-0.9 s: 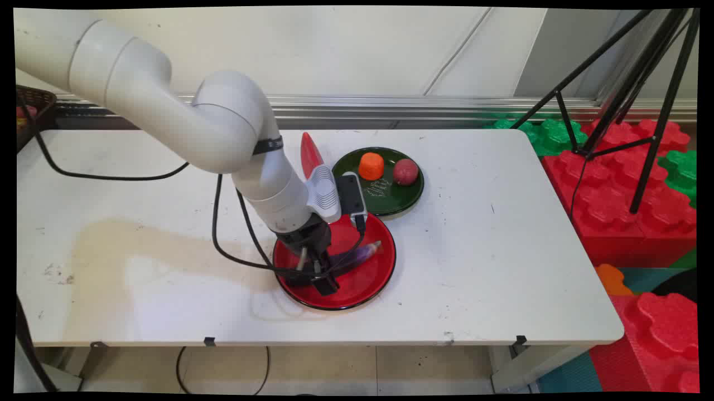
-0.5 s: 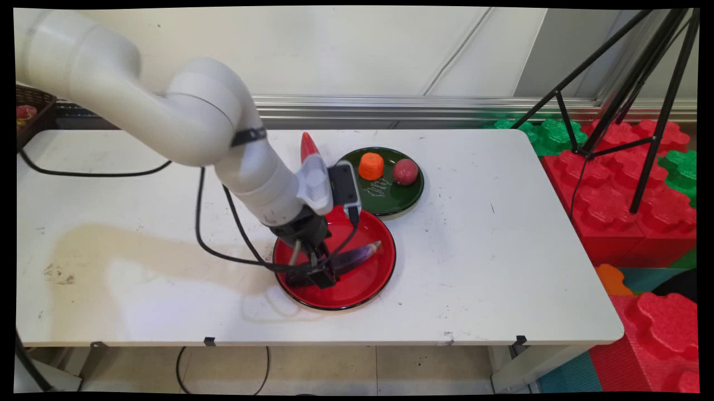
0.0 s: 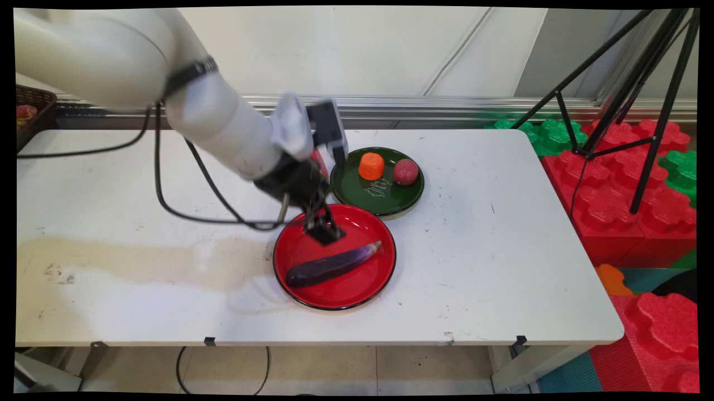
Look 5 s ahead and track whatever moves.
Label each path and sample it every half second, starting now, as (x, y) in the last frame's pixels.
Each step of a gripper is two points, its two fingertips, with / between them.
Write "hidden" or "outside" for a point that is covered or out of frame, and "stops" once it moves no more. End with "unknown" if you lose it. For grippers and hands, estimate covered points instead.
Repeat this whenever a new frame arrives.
orange carrot piece: (371, 167) (371, 167) (371, 167) (371, 167) (371, 167) (371, 167) (372, 167) (370, 162) (364, 138) (351, 114) (327, 119)
gripper: (330, 242)/(331, 225) (350, 173)/(354, 159) (367, 146)/(367, 134) (378, 143)/(373, 132) (382, 157)/(373, 144) (384, 172)/(373, 157) (382, 175)/(373, 161) (379, 170)/(371, 157) (372, 149)/(366, 135) (353, 130)/(351, 114) (325, 137)/(328, 119)

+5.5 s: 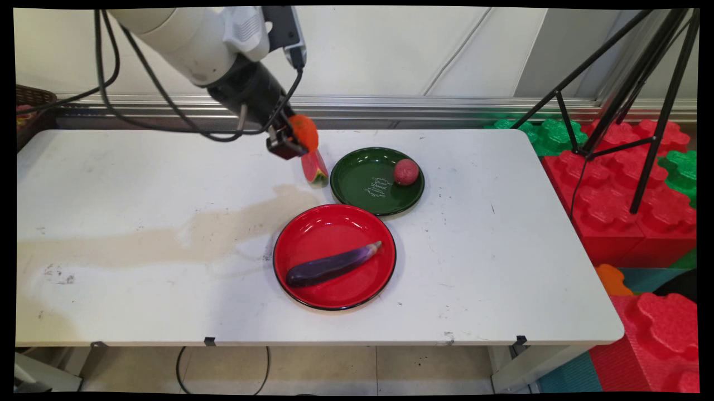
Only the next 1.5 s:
orange carrot piece: (301, 135) (290, 168) (294, 197) (304, 218)
gripper: (297, 154)/(303, 135) (286, 187)/(291, 167) (290, 215)/(294, 195) (300, 235)/(304, 215)

